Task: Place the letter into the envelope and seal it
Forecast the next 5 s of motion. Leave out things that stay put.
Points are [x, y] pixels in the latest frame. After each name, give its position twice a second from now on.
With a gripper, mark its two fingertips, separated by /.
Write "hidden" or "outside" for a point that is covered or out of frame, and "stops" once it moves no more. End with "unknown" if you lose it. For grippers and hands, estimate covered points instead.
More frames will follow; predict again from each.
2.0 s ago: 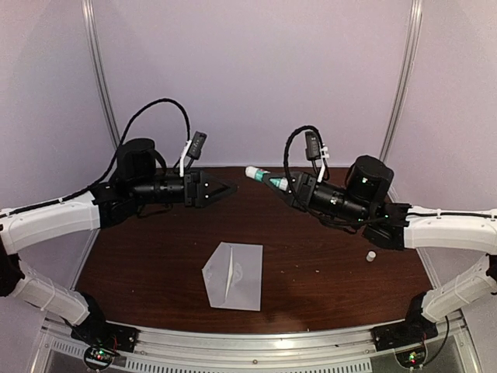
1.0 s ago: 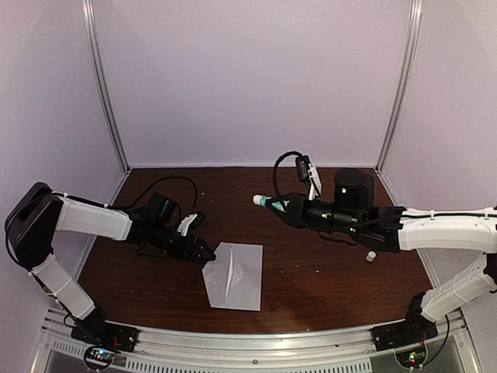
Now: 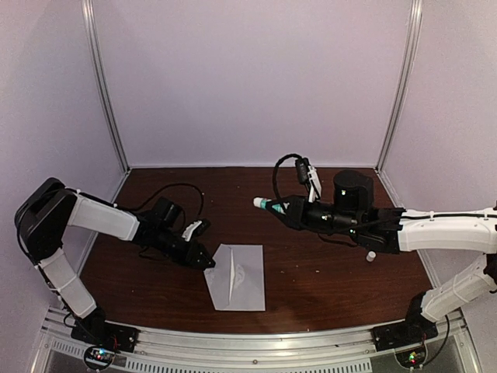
white envelope: [237, 278] [238, 279] [239, 279] [240, 280] [242, 279] [243, 278] [244, 281] [244, 282] [243, 286] [241, 289] [245, 284]
green and white glue stick: [273, 205] [272, 215] [271, 220] [270, 225] [267, 244] [263, 262] [258, 263] [257, 265] [254, 271] [251, 278] [251, 275]
robot's left gripper: [209, 265]/[214, 265] [209, 269]/[214, 269] [210, 269]/[216, 269] [215, 273]/[217, 273] [220, 263]/[220, 263] [220, 268]/[221, 268] stops
robot's right gripper: [268, 205]/[272, 205] [265, 215]/[270, 215] [265, 217]/[269, 217] [263, 222]/[268, 221] [259, 260]/[264, 258] [255, 266]/[261, 264] [251, 266]/[257, 264] [251, 270]/[257, 268] [250, 277]/[256, 274] [245, 287]/[250, 284] [242, 288]/[248, 285]

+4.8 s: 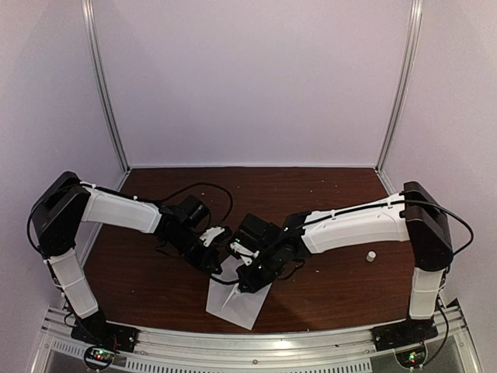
white envelope: [240, 289] [252, 276] [253, 274] [253, 275] [252, 276] [252, 277] [251, 279] [249, 282] [251, 273] stops
green and white glue stick: [248, 283] [257, 264] [262, 261] [266, 259] [268, 259] [267, 263] [264, 268] [258, 276] [271, 263] [271, 256] [269, 256]
robot's left gripper: [220, 272]/[220, 272] [231, 257]/[232, 258] [221, 235]/[232, 242] [233, 262]/[239, 265] [237, 273]/[240, 274] stops
robot's right gripper: [242, 290]/[247, 287] [252, 268]/[258, 266] [270, 258]/[276, 256] [266, 262]/[272, 260] [262, 263]/[268, 261] [262, 266]/[268, 264] [258, 276]/[264, 273] [251, 282]/[257, 280] [265, 265]/[271, 263] [267, 260]/[273, 258] [260, 255]/[266, 253]

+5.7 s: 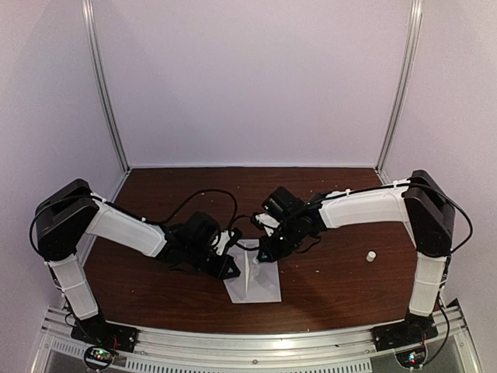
white envelope: [252, 271] [250, 273] [250, 280] [249, 286] [249, 286] [249, 286] [249, 286] [247, 287] [243, 288] [239, 290] [235, 289]
green and white glue stick: [266, 256] [263, 264] [258, 269] [254, 264] [266, 255] [273, 257] [271, 266] [266, 274] [259, 278] [252, 281] [247, 278]
robot's left gripper: [237, 273]/[239, 274] [237, 273]/[238, 273] [237, 273]/[238, 273] [237, 273]/[238, 273] [237, 273]/[238, 273] [237, 273]/[238, 273] [237, 273]/[238, 273] [237, 273]/[238, 273] [237, 273]/[237, 273] [237, 273]/[237, 273] [230, 265]/[234, 266]
robot's right gripper: [260, 260]/[265, 258] [258, 270]/[264, 267] [254, 282]/[259, 279] [248, 267]/[253, 265] [267, 250]/[272, 248] [268, 261]/[273, 259] [265, 273]/[270, 271] [262, 278]/[267, 276] [255, 282]/[260, 280] [245, 287]/[250, 285] [241, 278]/[247, 276]

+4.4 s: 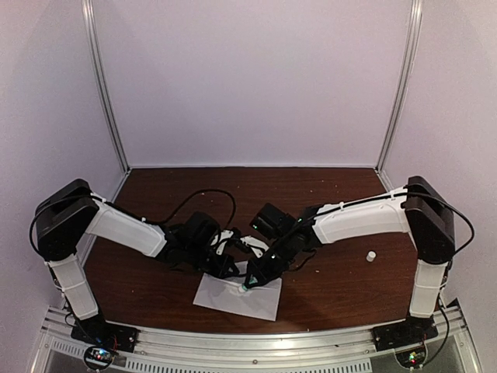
green and white glue stick: [252, 282] [247, 277] [251, 278] [254, 279] [252, 280] [249, 280] [242, 279] [232, 274] [234, 270] [246, 274] [252, 282]
robot's left gripper: [237, 273]/[237, 273] [232, 270]/[234, 270] [212, 263]/[222, 266] [197, 276]/[209, 280] stops
robot's right gripper: [247, 286]/[252, 284] [241, 281]/[246, 279] [247, 275]/[253, 272] [248, 283]/[253, 281] [245, 284]/[250, 281] [245, 286]/[251, 283] [237, 284]/[243, 281] [224, 279]/[230, 276] [224, 262]/[229, 260] [247, 282]/[253, 279] [247, 288]/[252, 285]

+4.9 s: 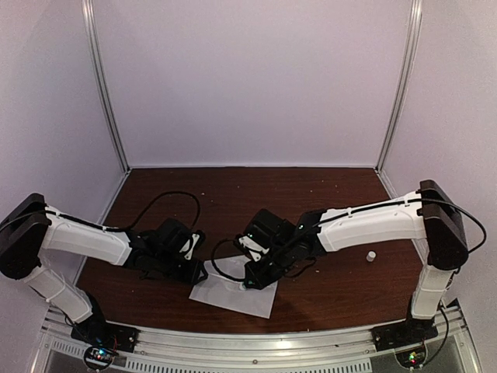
green and white glue stick: [252, 281] [250, 284] [248, 278] [253, 265] [259, 251] [264, 231] [268, 195] [264, 191] [258, 190] [255, 195] [252, 205]
robot's left gripper: [199, 274]/[207, 276] [199, 274]/[207, 276] [199, 275]/[207, 276] [199, 275]/[206, 277] [179, 248]/[197, 250] [201, 215]/[218, 219] [230, 189]/[235, 190] [245, 185]/[247, 183] [250, 184]/[251, 182] [250, 182]/[250, 181] [246, 195]/[247, 195]
robot's right gripper: [247, 286]/[252, 283] [246, 290]/[252, 287] [236, 286]/[242, 283] [226, 281]/[231, 278] [242, 232]/[249, 230] [262, 226]/[267, 225] [265, 192]/[269, 191] [256, 186]/[259, 185] [252, 191]/[255, 189] [251, 193]/[255, 191] [244, 213]/[260, 201]

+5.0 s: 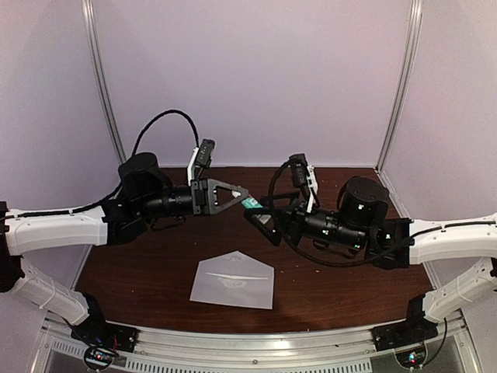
white envelope: [234, 282] [234, 282] [234, 282] [234, 282] [234, 282] [234, 282] [234, 283] [234, 286] [235, 292] [235, 296] [235, 300]
green and white glue stick: [252, 205] [250, 223] [249, 229] [262, 230] [277, 229] [278, 228] [279, 228] [280, 230] [281, 233] [273, 246] [262, 259]
robot's left gripper: [246, 193]/[247, 193] [246, 211]/[247, 212] [249, 218]/[249, 220] [230, 204]/[237, 209] [228, 234]/[240, 234] [231, 240]/[243, 240] [230, 253]/[241, 252] [229, 258]/[240, 259] [229, 268]/[240, 271] [223, 278]/[235, 281] [223, 279]/[235, 282]
robot's right gripper: [245, 212]/[261, 200] [232, 235]/[241, 226] [232, 239]/[236, 235] [247, 235]/[251, 232] [263, 234]/[267, 233] [265, 232]/[269, 231] [265, 232]/[269, 231] [266, 236]/[270, 235] [267, 238]/[271, 236] [260, 254]/[264, 253] [251, 266]/[255, 265]

